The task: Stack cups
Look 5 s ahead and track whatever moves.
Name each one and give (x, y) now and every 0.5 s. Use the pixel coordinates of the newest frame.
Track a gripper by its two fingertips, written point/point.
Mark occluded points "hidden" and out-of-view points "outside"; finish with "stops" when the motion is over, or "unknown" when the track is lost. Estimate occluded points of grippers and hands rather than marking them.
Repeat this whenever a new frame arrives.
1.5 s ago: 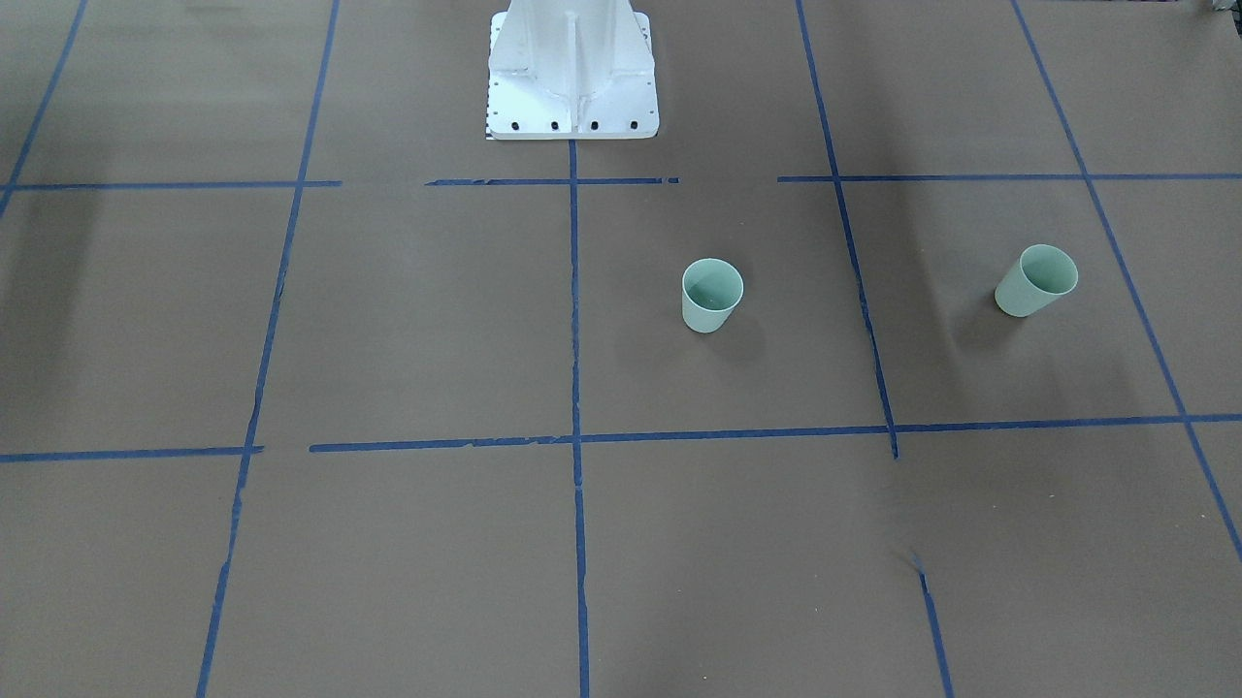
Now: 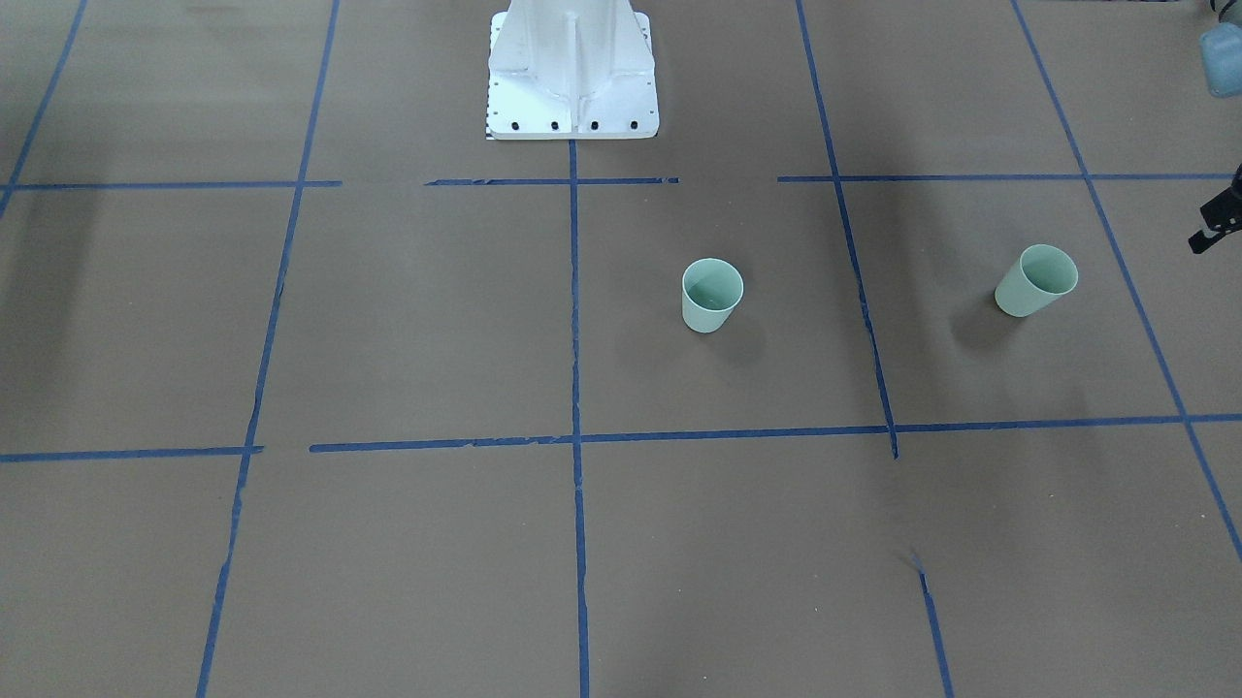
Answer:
mint green cup: (1036, 279) (1036, 279) (1036, 279) (1029, 273) (1023, 267) (1012, 254) (959, 233) (812, 236) (761, 246) (730, 255) (722, 261)
robot's left gripper: outside/(1197, 248) (1164, 277)/(1100, 273) (1123, 278)/(1060, 275) (1098, 274)/(1041, 271) (1061, 272)/(1051, 272) (1039, 249)/(1037, 249) (1003, 227)/(1001, 227) (841, 228)/(839, 229) (755, 230)/(753, 230) (760, 246)/(758, 247) (752, 247)/(750, 247)

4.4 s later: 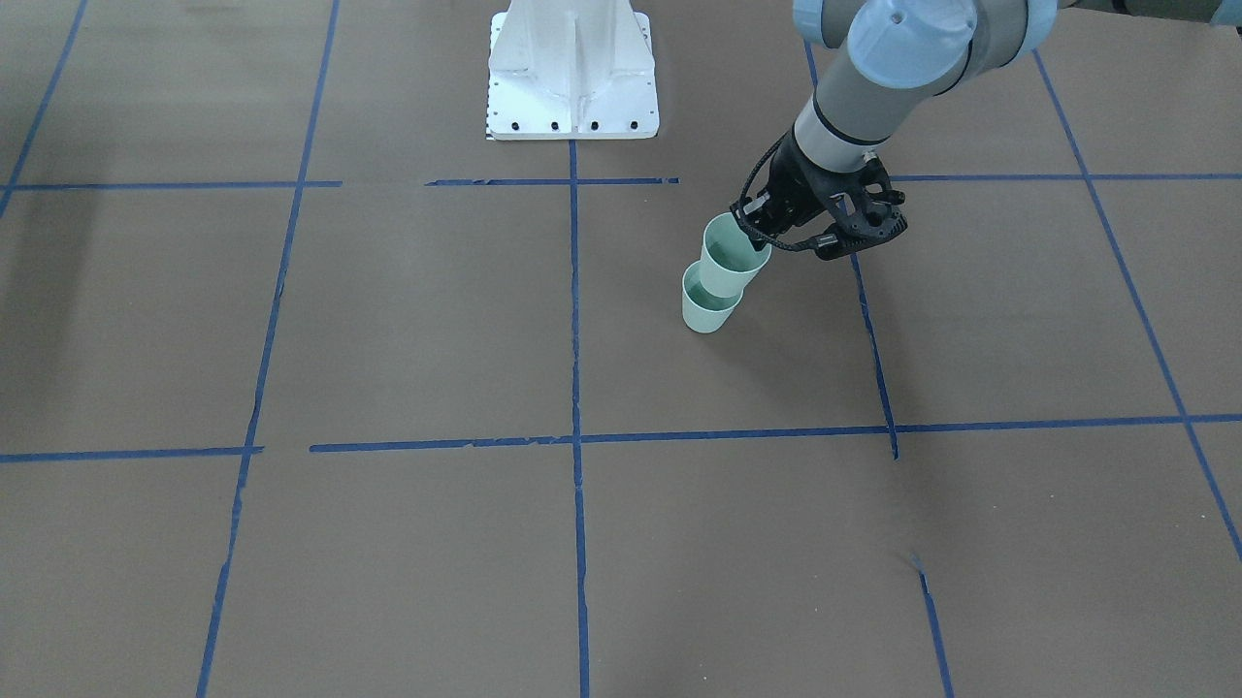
mint green cup: (732, 254) (724, 260) (716, 267) (715, 280) stops
robot's left gripper: (758, 242)/(755, 242) (756, 249)/(753, 249) (749, 242)/(741, 244) (769, 232)/(726, 242) (903, 240)/(833, 241) (1187, 247)/(1106, 244) outside outside stops

